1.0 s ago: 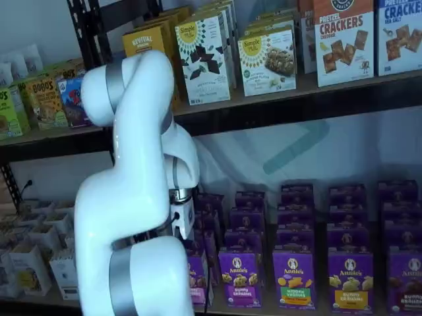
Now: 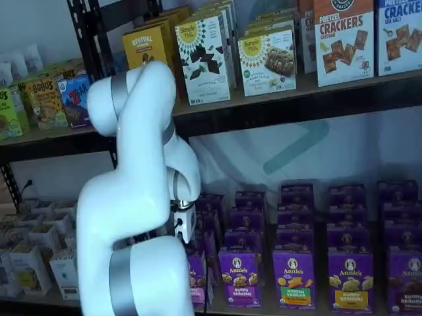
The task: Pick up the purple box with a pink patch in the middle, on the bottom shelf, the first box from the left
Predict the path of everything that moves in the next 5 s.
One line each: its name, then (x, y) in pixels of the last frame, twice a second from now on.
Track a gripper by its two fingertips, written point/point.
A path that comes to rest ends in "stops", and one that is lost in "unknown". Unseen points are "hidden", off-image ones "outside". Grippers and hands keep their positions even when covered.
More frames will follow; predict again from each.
gripper: (184, 259)/(192, 239) (186, 259)/(193, 240) (188, 265)/(195, 245) (191, 270)/(198, 250) (193, 272)/(200, 253) (194, 272)/(200, 255) (195, 272)/(200, 257) (195, 272)/(199, 259) stops

